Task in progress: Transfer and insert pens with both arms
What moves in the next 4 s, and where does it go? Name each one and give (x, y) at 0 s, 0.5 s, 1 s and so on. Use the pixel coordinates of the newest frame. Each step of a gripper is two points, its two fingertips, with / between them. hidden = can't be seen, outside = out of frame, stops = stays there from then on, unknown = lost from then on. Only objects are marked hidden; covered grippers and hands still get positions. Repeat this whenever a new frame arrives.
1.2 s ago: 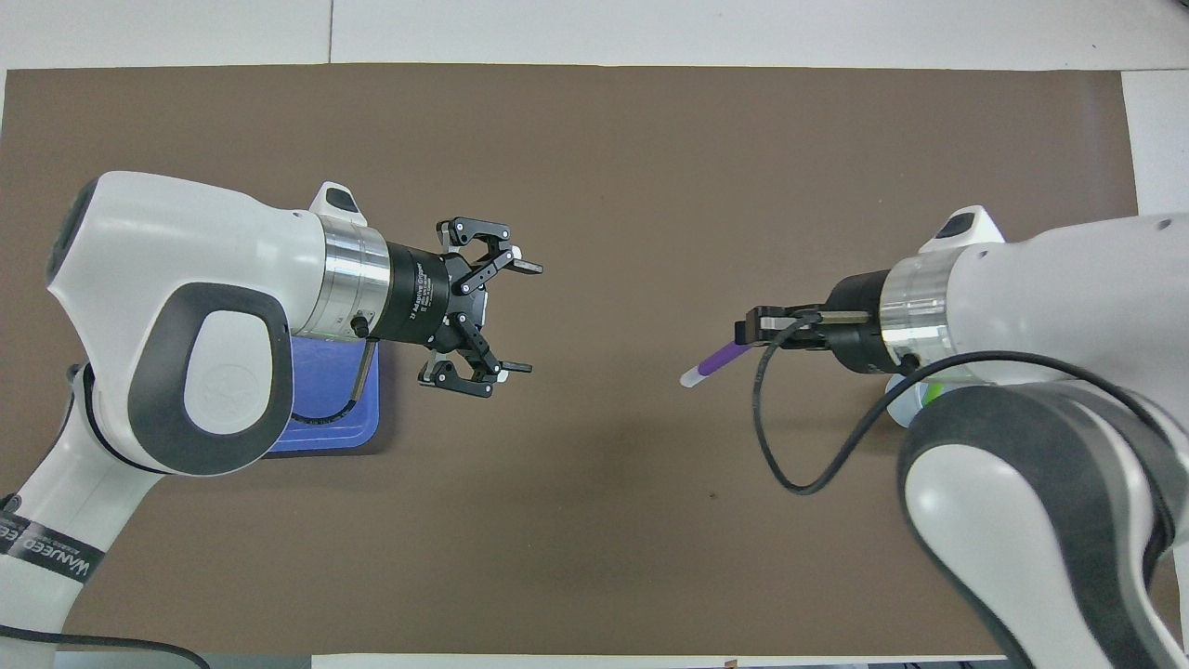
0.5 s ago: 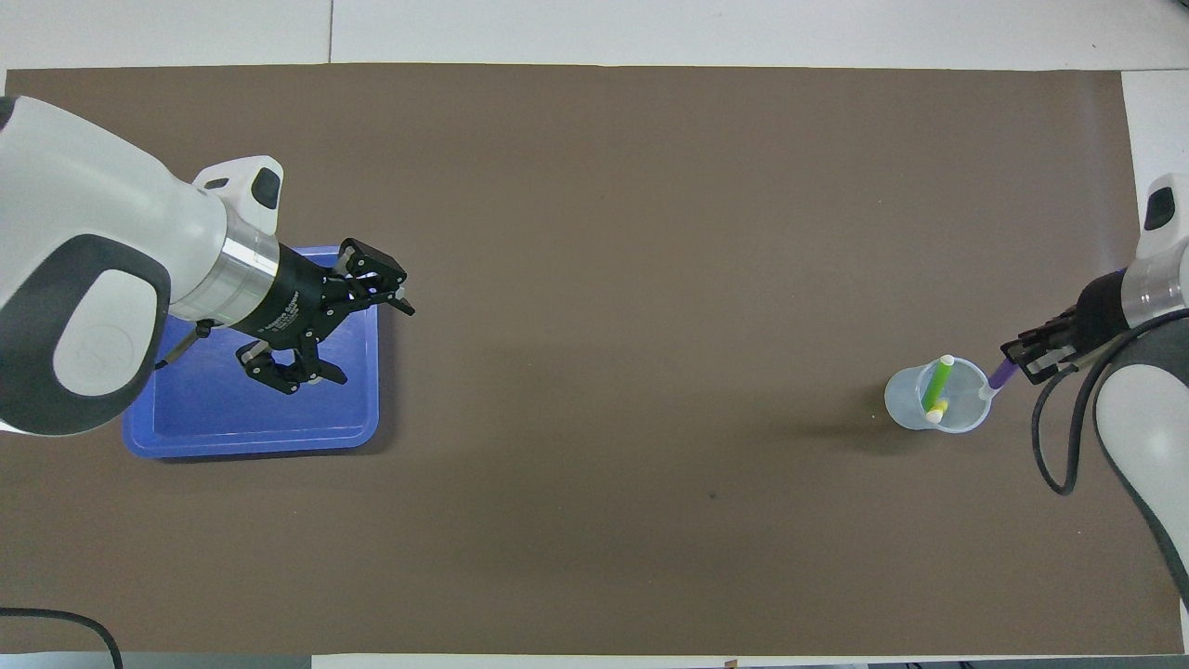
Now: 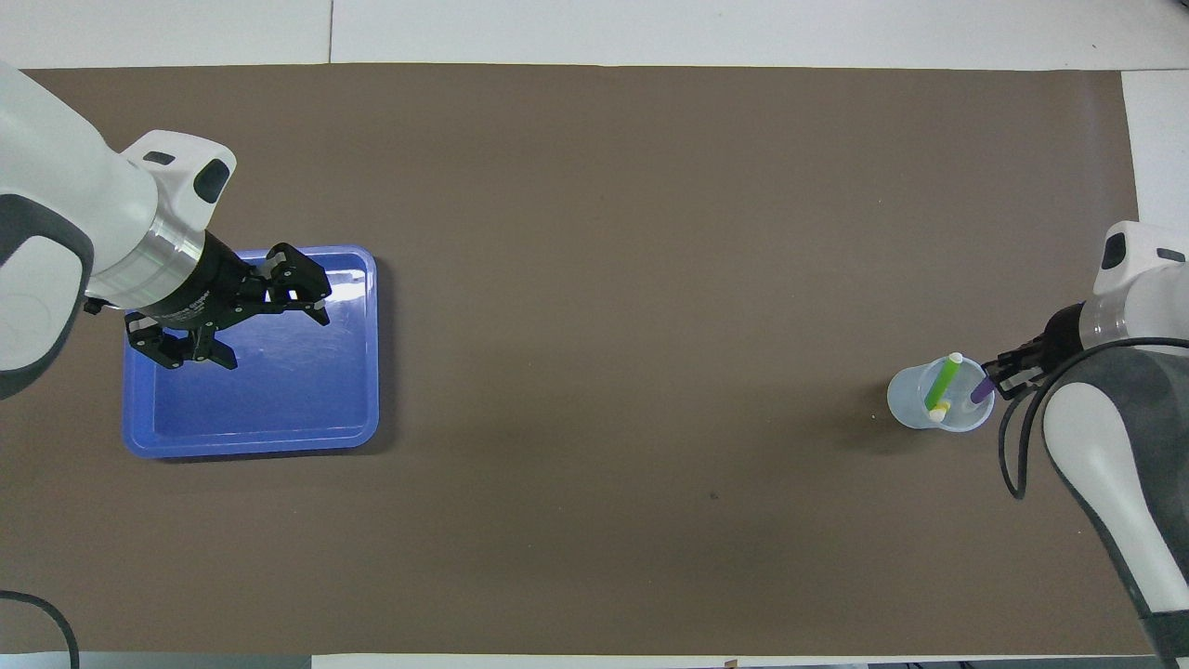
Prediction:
purple pen: (981, 390) (958, 391) (944, 392) stops
robot's left gripper: (319, 315)/(236, 356) (187, 340)/(85, 350) (146, 360)/(42, 354) (162, 336)/(57, 331) (174, 339)/(68, 331) (178, 340)/(73, 331) (173, 339)/(67, 331) (160, 337)/(54, 331) (160, 337)/(54, 331)
robot's right gripper: (1003, 362)/(991, 370) (1010, 355)/(976, 373) (1173, 339)/(1075, 370) outside/(1104, 357) (1179, 333)/(1081, 342) (1156, 333)/(1058, 341) (1162, 322)/(1061, 332) (1175, 316)/(1071, 327) (1175, 314)/(1071, 325)

